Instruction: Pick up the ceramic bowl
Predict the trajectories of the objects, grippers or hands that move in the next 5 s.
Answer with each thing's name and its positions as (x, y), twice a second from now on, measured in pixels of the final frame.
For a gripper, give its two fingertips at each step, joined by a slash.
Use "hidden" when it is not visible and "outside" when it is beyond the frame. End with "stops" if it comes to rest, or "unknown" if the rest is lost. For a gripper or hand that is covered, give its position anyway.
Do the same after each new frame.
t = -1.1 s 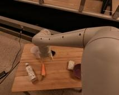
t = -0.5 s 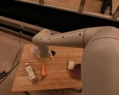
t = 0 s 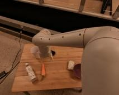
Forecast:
robot's right gripper: (41, 63)/(53, 61) (41, 63)/(53, 61) (41, 63)/(53, 61) (41, 63)/(53, 61) (48, 63)/(59, 63) (57, 67)/(68, 69) (65, 72)/(76, 76) (68, 73)/(79, 77) (70, 70)/(81, 72) (68, 70)/(78, 71) (72, 70)/(75, 71)

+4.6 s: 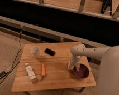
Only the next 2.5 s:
purple ceramic bowl: (81, 71) (81, 71) (79, 67) (76, 63) (72, 59) (68, 55)
robot's right gripper: (68, 70)/(78, 71) (72, 70)/(75, 70) (73, 67)/(73, 67) (69, 62)/(70, 62) (66, 59)/(66, 59) (61, 56)/(61, 56)

